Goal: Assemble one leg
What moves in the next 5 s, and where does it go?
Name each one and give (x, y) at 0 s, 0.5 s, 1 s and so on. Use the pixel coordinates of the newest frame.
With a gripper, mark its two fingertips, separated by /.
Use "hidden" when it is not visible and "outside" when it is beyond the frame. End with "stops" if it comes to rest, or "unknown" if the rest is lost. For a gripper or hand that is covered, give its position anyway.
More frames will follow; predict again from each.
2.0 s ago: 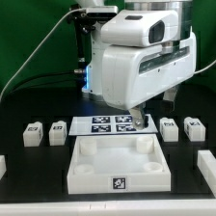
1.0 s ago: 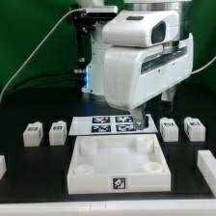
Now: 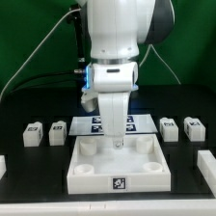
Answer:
white square tabletop: (118, 164) (118, 164) (111, 167) (111, 167) (114, 169) (138, 173) (161, 177) stops
robot gripper: (118, 148)/(118, 129) (119, 150)/(119, 133) (118, 147)/(118, 142) (118, 147)/(118, 142) (118, 150)/(118, 144) (138, 155)/(137, 150) (157, 160)/(155, 155) (156, 163)/(154, 153) (155, 168)/(151, 146) (155, 168)/(151, 146) (164, 143)/(171, 124)

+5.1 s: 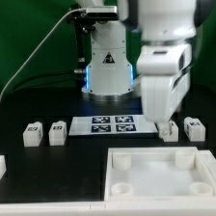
white table leg with tags: (195, 129) (195, 129) (195, 129) (195, 129) (195, 129) (195, 129) (195, 129) (199, 128) (199, 122) (198, 114) (198, 106)
robot gripper: (166, 137)/(176, 118) (178, 123)/(207, 110) (187, 123)/(214, 121) (186, 123)/(214, 121) (185, 123)/(214, 121) (184, 124)/(213, 123) (186, 131)/(213, 130) (192, 131)/(211, 130) (192, 124)/(210, 123) (191, 114)/(209, 113) (189, 103)/(209, 101)

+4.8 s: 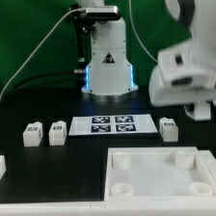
white table leg with tags: (198, 109) (198, 100) (189, 83) (194, 91) (197, 121) (201, 142) (204, 156) (204, 160) (204, 164) (201, 164) (200, 164)
robot gripper: (190, 109)/(209, 107) (188, 94)/(210, 91) (177, 67)/(203, 63) (179, 72)/(208, 67) (182, 103)/(212, 98) (187, 124)/(214, 118) (189, 137)/(214, 132) (188, 142)/(214, 137) (188, 147)/(214, 142) (178, 152)/(214, 145) (175, 153)/(214, 146)

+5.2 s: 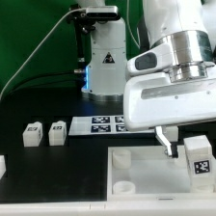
white table leg with tags: (200, 164) (200, 164) (200, 164) (201, 164) (201, 164) (198, 165) (199, 165) (203, 166) stops
robot gripper: (174, 154)/(214, 146) (176, 155)/(214, 146) (175, 153)/(214, 145) (178, 155)/(214, 148) (187, 152)/(214, 150) (184, 145)/(204, 154) (188, 144)/(204, 157) (187, 145)/(212, 160) (183, 147)/(214, 159) (180, 150)/(214, 157) (185, 151)/(214, 159)

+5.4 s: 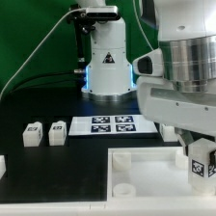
robot gripper: (189, 153)/(213, 161) (198, 150)/(214, 166) (191, 149)/(214, 166) (183, 154)/(214, 160) (181, 158)/(214, 157) (186, 155)/(214, 161) (188, 153)/(206, 166) (184, 152)/(212, 165) (182, 153)/(214, 163) (181, 156)/(214, 159) (187, 157)/(211, 162)

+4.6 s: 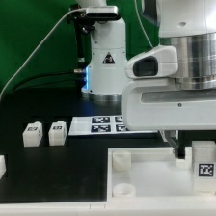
white table leg with tags: (205, 168) (204, 169) (204, 170) (204, 170) (204, 170) (204, 170) (203, 170) (202, 171) stops
robot gripper: (181, 157)/(214, 158) (189, 157)/(210, 163) (196, 157)/(204, 169) (191, 157)/(207, 166) (183, 158)/(212, 161) (179, 159)/(214, 157) (189, 159)/(214, 160) (193, 158)/(207, 170) (196, 156)/(203, 170) (199, 154)/(199, 172) (196, 152)/(201, 177)

